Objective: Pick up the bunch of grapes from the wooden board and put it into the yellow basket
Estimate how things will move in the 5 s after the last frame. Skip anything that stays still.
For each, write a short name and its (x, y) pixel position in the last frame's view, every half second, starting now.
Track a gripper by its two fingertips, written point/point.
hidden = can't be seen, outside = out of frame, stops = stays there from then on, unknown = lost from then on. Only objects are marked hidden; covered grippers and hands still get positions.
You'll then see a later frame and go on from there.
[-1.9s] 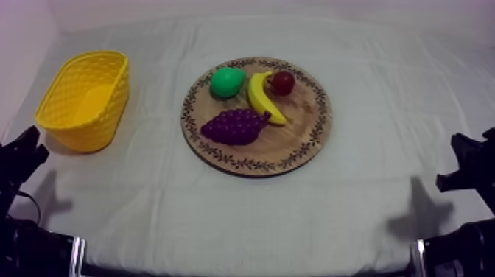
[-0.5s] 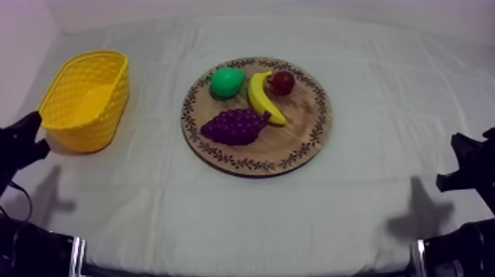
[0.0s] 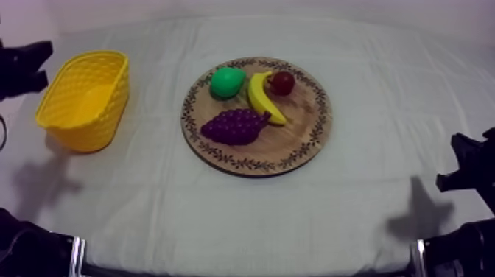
robot's left gripper: (49, 62)/(49, 62) (110, 20)/(110, 20) outside (210, 0)/(210, 0) (192, 30)/(192, 30) (196, 46)/(196, 46) (175, 48)/(194, 93) (182, 63)/(199, 109) (206, 85)/(221, 131) (224, 104)/(238, 148) (225, 110)/(241, 151)

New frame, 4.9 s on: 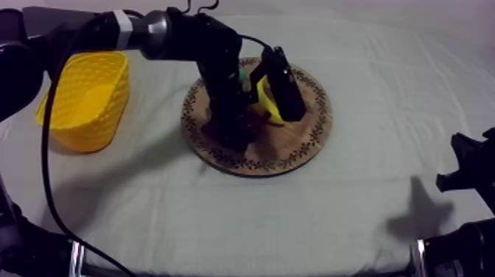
purple grape bunch: (234, 127) (234, 128) (234, 128) (236, 115) (210, 38) (128, 41) (66, 47) (72, 70) (78, 89) (89, 95) (100, 102)
robot's left gripper: (225, 109)/(240, 151) (226, 113)/(240, 148) (227, 116)/(239, 143) (226, 105)/(240, 134) (200, 40)/(225, 65) (105, 38)/(132, 51) (54, 49)/(80, 55) (56, 77)/(81, 80) (69, 94)/(94, 98) (67, 88)/(103, 95) (60, 85)/(95, 91)

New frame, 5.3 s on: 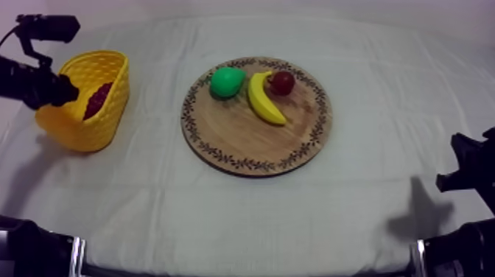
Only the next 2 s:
robot's left gripper: (59, 96)/(79, 100) (58, 142)/(60, 142) (53, 157)/(53, 157) (44, 141)/(44, 141) (39, 139)/(39, 139)

